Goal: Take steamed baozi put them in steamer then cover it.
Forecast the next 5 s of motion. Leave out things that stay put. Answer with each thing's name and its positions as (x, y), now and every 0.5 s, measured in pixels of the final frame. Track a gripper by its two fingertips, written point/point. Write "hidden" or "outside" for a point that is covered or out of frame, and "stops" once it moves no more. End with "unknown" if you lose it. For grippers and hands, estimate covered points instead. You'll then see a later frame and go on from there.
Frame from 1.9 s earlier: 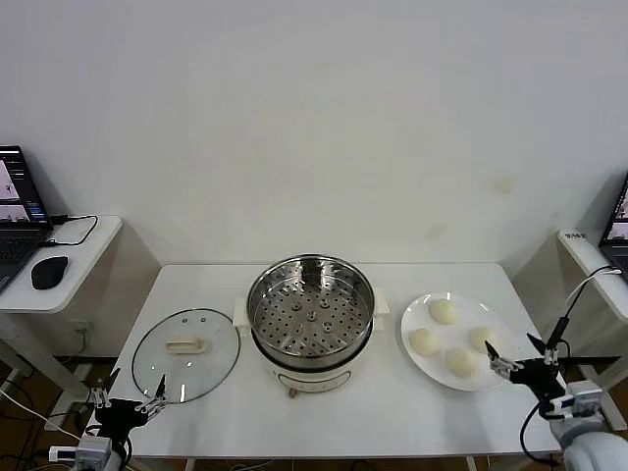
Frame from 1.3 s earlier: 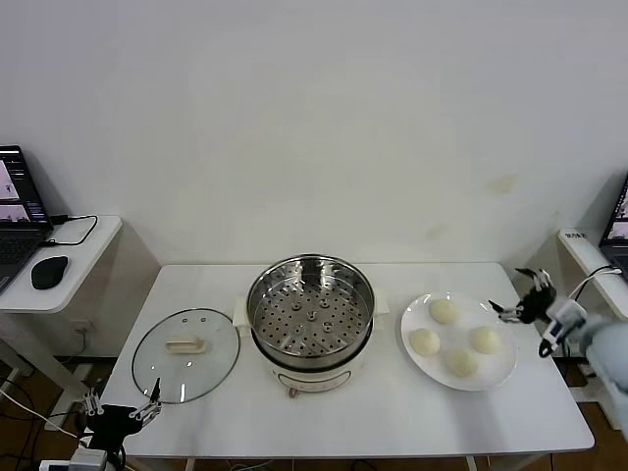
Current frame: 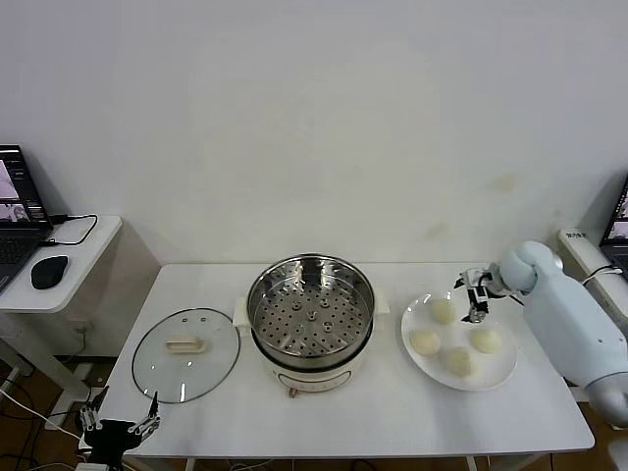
white baozi: (444, 311) (444, 311) (444, 311) (443, 311) (442, 309) (440, 298) (418, 266) (368, 245) (325, 256) (311, 269) (307, 274)
robot's right gripper: (454, 291)/(459, 322) (451, 294)/(456, 324) (448, 295)/(453, 325) (445, 299)/(449, 326) (447, 300)/(449, 322) (443, 282)/(445, 304) (410, 243)/(415, 265) (348, 234)/(363, 255) (308, 254)/(332, 267) (299, 268)/(323, 275) (290, 277)/(314, 283)

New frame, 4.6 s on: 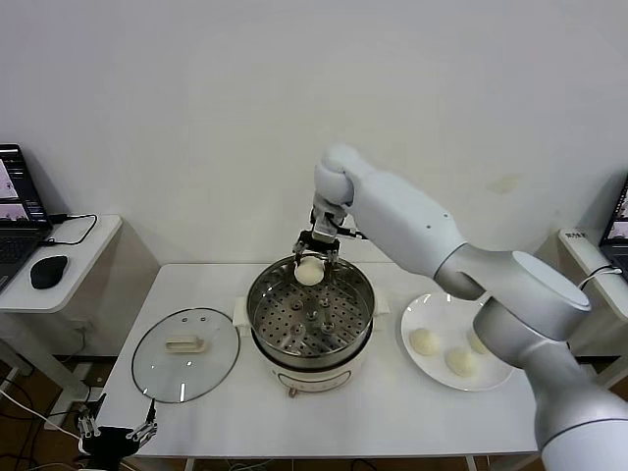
white baozi: (309, 271) (306, 275) (303, 280) (300, 285) stops
robot's left gripper: (106, 395)/(153, 399) (109, 396)/(156, 400) (110, 398)/(157, 402) (111, 399)/(158, 404) (122, 398)/(168, 405) (124, 404)/(169, 411) stops
robot's right gripper: (296, 270)/(321, 277) (291, 277)/(315, 284) (288, 271)/(321, 281) (305, 251)/(334, 274) (394, 242)/(405, 277) (439, 287)/(446, 321) (426, 309)/(435, 341) (422, 324)/(432, 355) (420, 324)/(429, 355) (421, 327)/(429, 357) (424, 328)/(430, 351)

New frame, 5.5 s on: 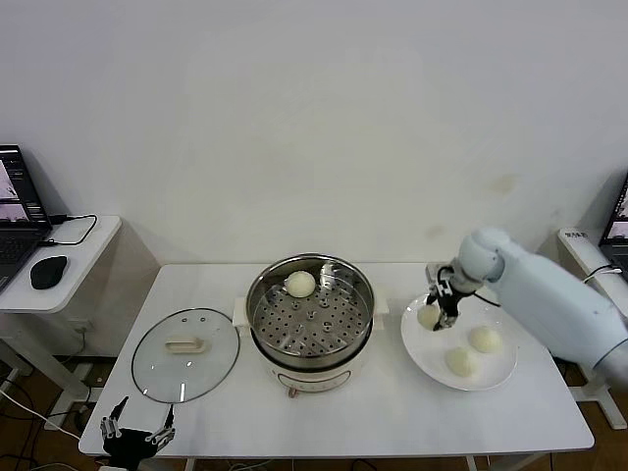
white baozi: (431, 317) (401, 269) (336, 273) (298, 298) (277, 313) stops
robot's left gripper: (127, 398)/(171, 405) (121, 386)/(167, 392) (115, 380)/(163, 385) (114, 374)/(163, 378) (116, 376)/(165, 380) (122, 375)/(170, 380) (128, 376)/(175, 381) (133, 383)/(179, 389) (133, 389)/(179, 395) (132, 391)/(178, 398) (131, 395)/(176, 401)
robot's right gripper: (428, 298)/(434, 322) (386, 254)/(392, 280) (326, 270)/(333, 296) (289, 293)/(295, 317) (273, 303)/(280, 328) (279, 288)/(287, 321) (361, 263)/(371, 297) (444, 297)/(455, 333) (470, 338)/(483, 373) (465, 345)/(476, 380) (459, 344)/(468, 378)

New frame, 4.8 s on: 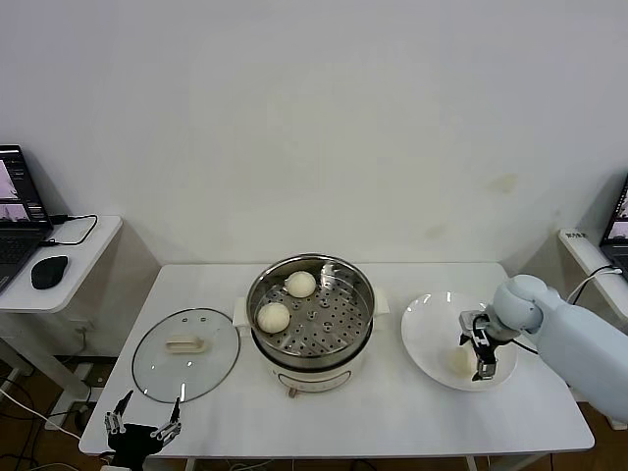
white baozi: (461, 361) (461, 361) (462, 358) (453, 329) (407, 285) (355, 278) (324, 300) (312, 326) (307, 338) stops
robot's left gripper: (132, 392)/(178, 399) (131, 395)/(176, 402) (133, 394)/(178, 401) (135, 390)/(180, 397) (124, 384)/(171, 391) (114, 385)/(162, 390) (113, 383)/(161, 387) (118, 380)/(166, 385) (118, 378)/(167, 384) (120, 379)/(168, 384) (126, 373)/(174, 379)
robot's right gripper: (462, 346)/(472, 381) (457, 344)/(466, 378) (460, 350)/(466, 373) (454, 321)/(458, 342) (393, 266)/(403, 287) (334, 273)/(354, 288) (309, 305)/(333, 310) (299, 330)/(324, 332) (294, 344)/(320, 344) (287, 339)/(327, 342) (313, 280)/(350, 301)

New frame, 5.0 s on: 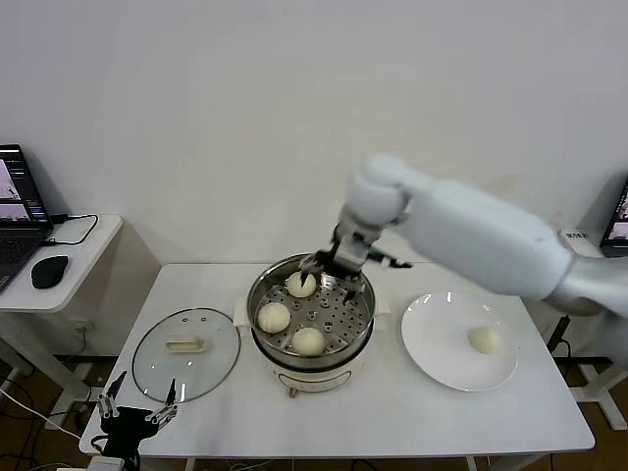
white baozi: (485, 339) (485, 339) (485, 339) (485, 339) (485, 339) (485, 339) (485, 338) (482, 331) (470, 301) (414, 276) (356, 271)
robot's left gripper: (126, 373)/(174, 379) (136, 374)/(183, 382) (134, 383)/(181, 390) (131, 387)/(178, 395) (133, 390)/(179, 398) (134, 393)/(180, 400) (135, 394)/(180, 401) (138, 393)/(183, 401) (141, 385)/(185, 394) (137, 380)/(182, 388) (135, 376)/(181, 384)
robot's right gripper: (313, 280)/(350, 301) (416, 247)/(432, 283) (467, 285)/(478, 320) (482, 312)/(492, 345) (481, 320)/(490, 352) (479, 322)/(488, 353) (482, 325)/(490, 355) (484, 325)/(490, 349) (471, 290)/(476, 315) (406, 258)/(411, 283) (352, 262)/(358, 288)

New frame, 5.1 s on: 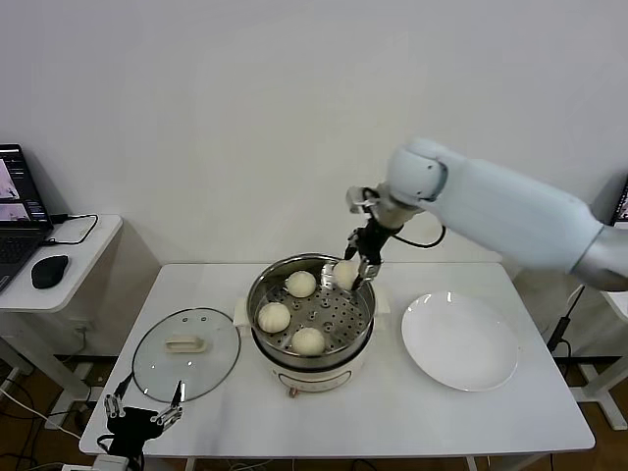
white baozi: (346, 275) (343, 294) (341, 304) stops
robot's left gripper: (134, 374)/(180, 382) (131, 372)/(178, 379) (132, 370)/(178, 378) (131, 370)/(178, 376) (129, 366)/(178, 369) (134, 355)/(182, 362) (149, 336)/(184, 356) (166, 332)/(179, 356) (171, 326)/(178, 350) (171, 320)/(175, 344) (172, 313)/(176, 338)
robot's right gripper: (347, 268)/(353, 293) (339, 290)/(346, 314) (339, 289)/(347, 319) (335, 257)/(338, 291) (366, 169)/(344, 202) (452, 215)/(417, 229) (493, 304)/(457, 306) (516, 325)/(478, 324) (525, 333)/(486, 330) (526, 335)/(488, 331) (528, 338)/(490, 334)

